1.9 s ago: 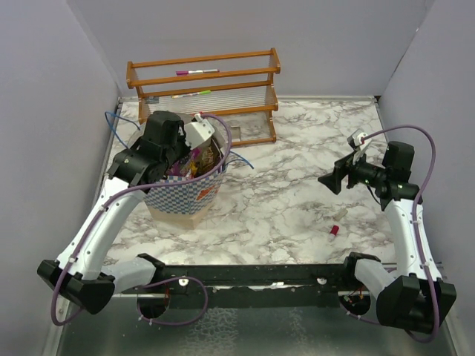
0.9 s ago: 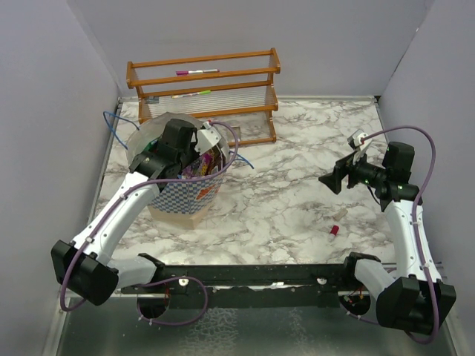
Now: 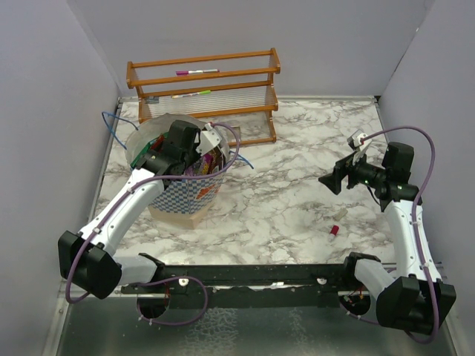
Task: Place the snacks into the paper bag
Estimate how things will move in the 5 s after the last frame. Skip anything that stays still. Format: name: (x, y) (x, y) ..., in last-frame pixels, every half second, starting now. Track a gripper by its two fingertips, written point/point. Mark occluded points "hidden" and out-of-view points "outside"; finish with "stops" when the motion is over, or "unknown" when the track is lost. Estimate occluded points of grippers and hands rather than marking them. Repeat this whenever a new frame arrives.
purple snack packet: (196, 165) (193, 165) (192, 165) (191, 165) (190, 164) (189, 164) (186, 164) stops
robot's left gripper: (178, 155)/(179, 155) (174, 156)/(175, 156) (173, 156)/(173, 157) (172, 156)/(172, 157) (169, 156)/(171, 159) (159, 144)/(175, 159) (154, 126)/(180, 141) (145, 115)/(177, 124) (147, 119)/(179, 128) (146, 115)/(178, 124) (142, 118)/(175, 125)
robot's right gripper: (320, 177)/(336, 163) (320, 178)/(336, 163) (320, 177)/(336, 163) (320, 177)/(336, 163) (320, 177)/(336, 163) (320, 178)/(336, 163) (323, 174)/(341, 160) (337, 150)/(362, 137) (343, 147)/(371, 134) (342, 149)/(371, 137) (345, 148)/(374, 135)

